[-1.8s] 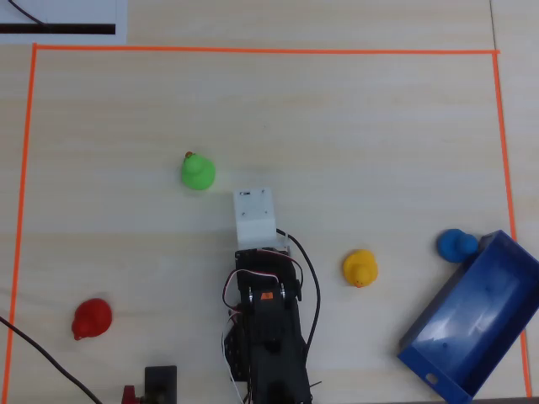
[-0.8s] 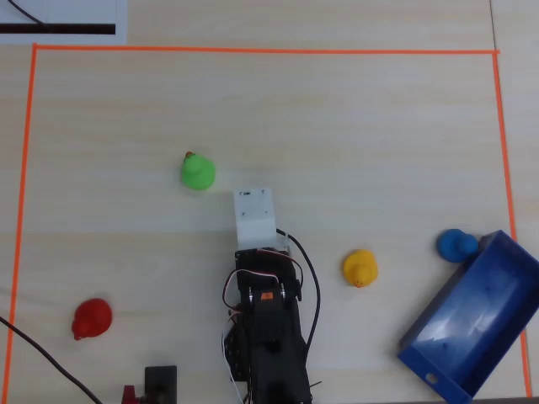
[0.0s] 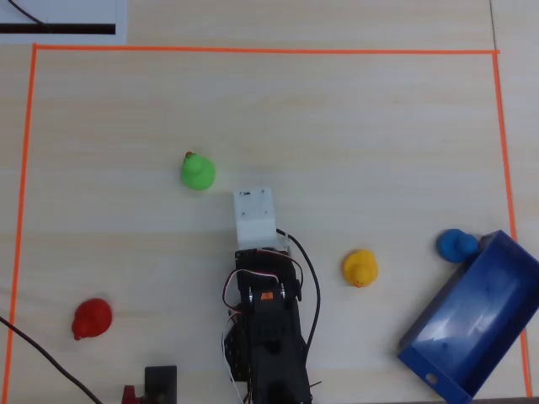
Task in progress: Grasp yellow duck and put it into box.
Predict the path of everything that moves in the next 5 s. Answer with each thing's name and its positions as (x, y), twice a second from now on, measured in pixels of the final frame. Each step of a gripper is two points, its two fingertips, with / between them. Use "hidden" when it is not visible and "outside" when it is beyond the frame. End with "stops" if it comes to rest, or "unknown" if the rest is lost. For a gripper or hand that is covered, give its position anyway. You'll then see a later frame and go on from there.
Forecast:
gripper: (261, 252)/(260, 252) (261, 252)/(260, 252) (261, 252)/(260, 252) (261, 252)/(260, 252) (264, 252)/(262, 252) (287, 208)/(286, 208) (342, 186)/(330, 177) (394, 233)/(370, 192) (390, 275)/(376, 231) (379, 288)/(363, 241) (371, 291)/(352, 247)

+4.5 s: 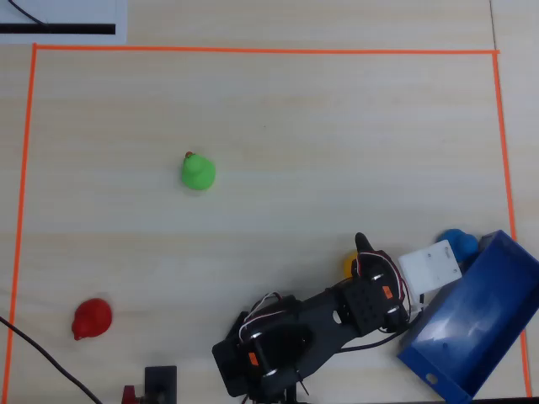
yellow rubber duck: (360, 268) hidden hidden hidden (445, 263) hidden hidden hidden (506, 297) stops
gripper: (379, 288)/(363, 241) (371, 291)/(352, 247) (376, 286)/(369, 270) (393, 269)/(391, 263) (478, 277)/(478, 270) (499, 299)/(501, 293) (511, 307)/(513, 301) (510, 311)/(517, 287) (523, 313)/(536, 274) (534, 228)/outside (324, 191)/(324, 191)

